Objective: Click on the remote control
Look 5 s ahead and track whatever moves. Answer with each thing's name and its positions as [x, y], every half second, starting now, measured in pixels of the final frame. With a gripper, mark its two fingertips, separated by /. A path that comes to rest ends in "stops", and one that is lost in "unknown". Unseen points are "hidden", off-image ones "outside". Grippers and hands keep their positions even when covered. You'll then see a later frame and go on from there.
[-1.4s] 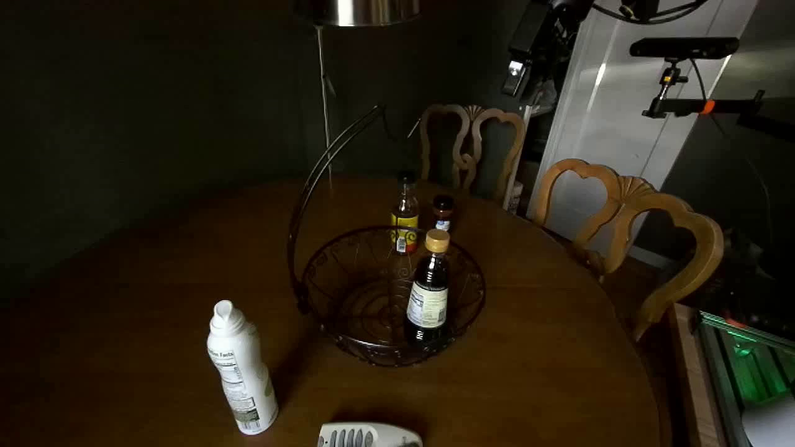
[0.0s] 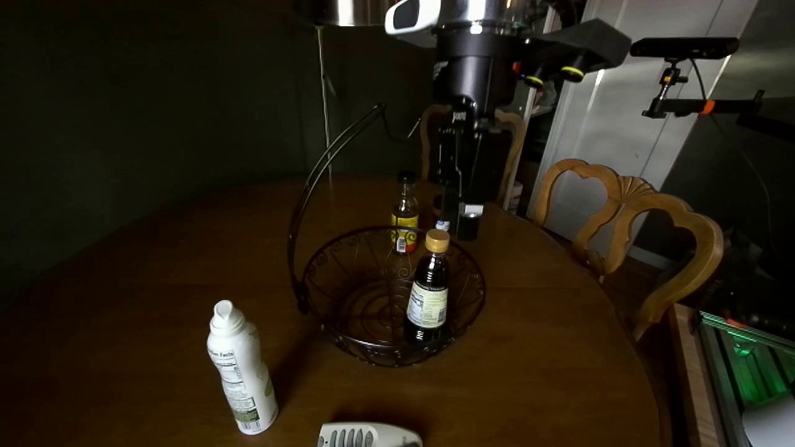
gripper: [450, 221]/[464, 239] [454, 254]/[458, 258] [452, 263]/[453, 263] [412, 319]/[412, 320] [388, 375]/[389, 376] [381, 403]/[381, 404] [381, 410]/[382, 410] [382, 425]/[382, 426] [375, 420]/[375, 420] [369, 432]/[369, 433] [368, 434]/[368, 435]

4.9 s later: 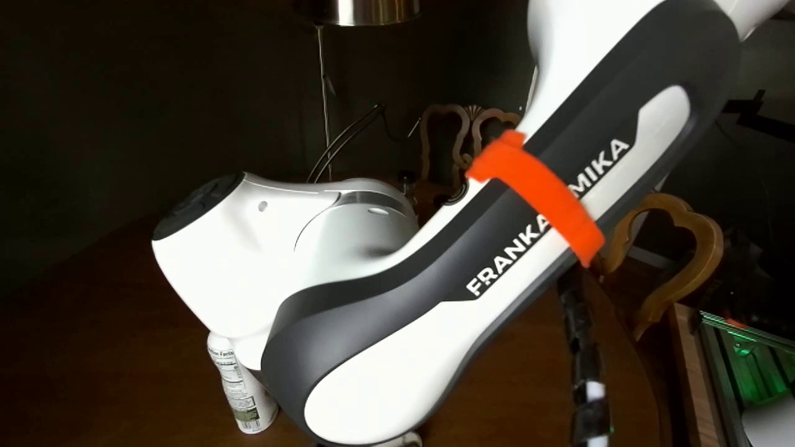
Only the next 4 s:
gripper: [368, 434]/[368, 435] [364, 429]/[364, 430] [363, 426]/[363, 426] [362, 430]/[362, 431] [357, 433]/[357, 434] [346, 420]/[346, 421] [365, 407]/[364, 426] [419, 313]/[416, 367] [524, 219]/[524, 283]

